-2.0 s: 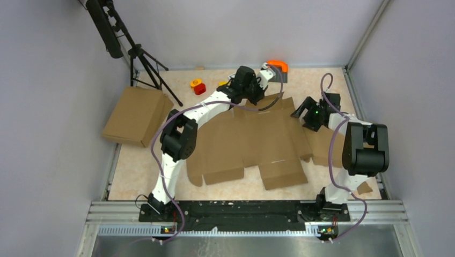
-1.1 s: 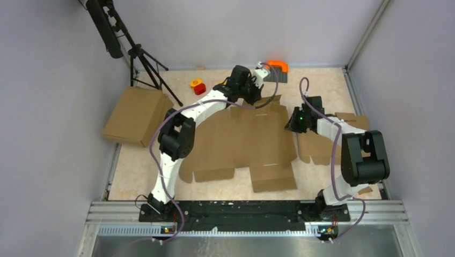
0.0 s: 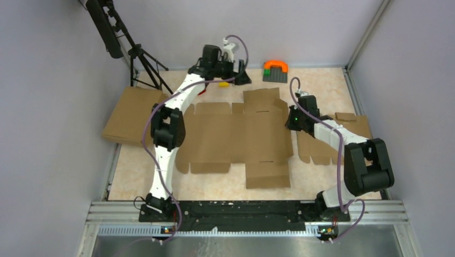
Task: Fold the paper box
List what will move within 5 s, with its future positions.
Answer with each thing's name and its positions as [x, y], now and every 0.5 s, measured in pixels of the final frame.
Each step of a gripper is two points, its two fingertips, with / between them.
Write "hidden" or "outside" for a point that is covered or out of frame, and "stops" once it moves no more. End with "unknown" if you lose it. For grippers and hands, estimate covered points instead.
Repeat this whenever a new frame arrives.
brown cardboard box blank: [237, 138] [237, 136] [237, 135] [237, 133] [240, 135] [240, 136] [241, 136] [244, 138] [245, 136] stops
robot's left gripper: [239, 78]/[250, 81] [234, 71]/[243, 72] [231, 69]/[238, 67] [208, 84]/[224, 81] [180, 130]/[198, 124] [174, 143]/[191, 135] [180, 145]/[194, 137] [196, 145]/[199, 142] [202, 138]/[202, 138] [207, 131]/[207, 131] [208, 127]/[208, 127]

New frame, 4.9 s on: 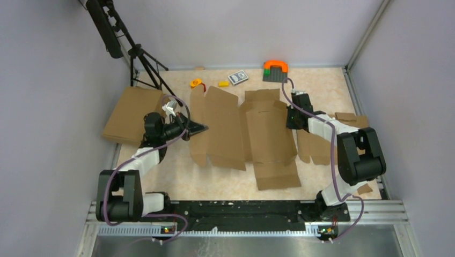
brown cardboard box blank: [245, 134] [245, 133] [247, 133] [243, 121] [236, 110] [239, 115] [240, 119] [238, 120] [236, 122] [235, 126] [231, 128]
robot's left gripper: [208, 127]/[208, 127] [211, 128]/[211, 128] [212, 133]/[212, 133] [210, 123]/[210, 123] [212, 128]/[212, 128] [213, 140]/[213, 140] [212, 145]/[212, 145] [213, 148]/[213, 148] [209, 146]/[216, 152] [198, 130]/[211, 141] [184, 117]/[203, 131]
robot's right gripper: [289, 125]/[289, 125] [286, 125]/[286, 125] [287, 122]/[287, 122] [283, 102]/[283, 102] [274, 99]/[274, 99] [276, 106]/[277, 106] [275, 103]/[280, 102] [277, 92]/[280, 92] [281, 94]/[281, 94] [281, 96]/[281, 96] [283, 101]/[283, 101]

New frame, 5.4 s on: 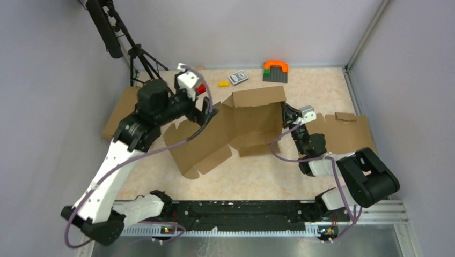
robot's left gripper: [200, 95]/[218, 109] [206, 113]/[212, 121] [216, 118]/[216, 118] [223, 120]/[223, 120] [223, 112]/[232, 123] [226, 94]/[238, 115] [244, 100]/[249, 118] [247, 102]/[250, 121] [244, 94]/[249, 117] [249, 99]/[251, 122] [250, 95]/[253, 117]

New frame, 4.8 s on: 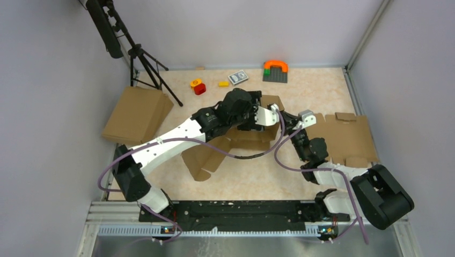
robot's left gripper: [249, 96]/[252, 117] [251, 97]/[253, 117] [252, 98]/[253, 121] [252, 98]/[253, 120] [253, 97]/[254, 110] [252, 94]/[254, 116] [243, 91]/[251, 116] [187, 110]/[210, 122] [180, 137]/[203, 145] [193, 142]/[199, 145] [200, 144]/[200, 144]
robot's right gripper: [280, 109]/[280, 109] [279, 109]/[279, 109] [278, 108]/[278, 108] [277, 109]/[277, 109] [277, 109]/[277, 109] [276, 107]/[276, 107] [276, 107]/[276, 107] [275, 107]/[275, 107] [274, 107]/[274, 107] [271, 110]/[274, 109] [271, 116]/[272, 116]

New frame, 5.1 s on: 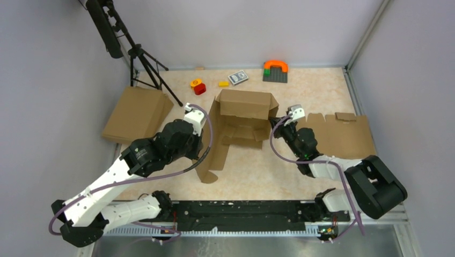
robot's left gripper: [202, 145]/[202, 145] [209, 148]/[209, 148] [215, 151]/[216, 151] [201, 145]/[219, 155] [190, 119]/[203, 122] [198, 126]/[198, 126] [214, 130]/[214, 130] [219, 132]/[219, 132] [224, 135]/[224, 135] [225, 135]/[225, 135] [225, 130]/[225, 130]
robot's right gripper: [270, 117]/[271, 117] [270, 116]/[270, 116] [271, 116]/[271, 116] [272, 116]/[272, 116] [272, 116]/[272, 116] [272, 116]/[272, 116] [269, 119]/[273, 118] [268, 127]/[272, 126] [268, 128]/[269, 128] stops

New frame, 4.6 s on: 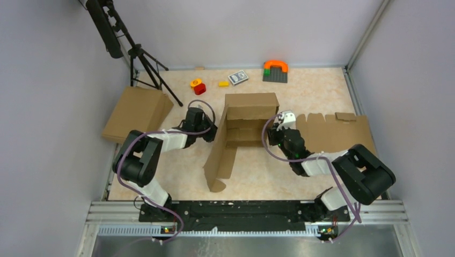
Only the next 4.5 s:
brown cardboard box blank: [240, 133] [233, 131] stops
robot's left gripper: [225, 133]/[225, 133] [226, 130]/[226, 130] [230, 123]/[230, 123] [230, 124]/[230, 124] [209, 119]/[210, 118] [184, 125]/[197, 119] [177, 125]/[194, 120] [176, 124]/[194, 121] [175, 122]/[194, 120] [181, 121]/[199, 121]
robot's right gripper: [267, 128]/[267, 128] [267, 129]/[267, 129] [266, 133]/[270, 132] [267, 132]/[273, 131] [269, 132]/[274, 132] [266, 134]/[279, 131] [270, 133]/[288, 129] [275, 112]/[295, 110] [275, 92]/[292, 101] [270, 102]/[287, 113]

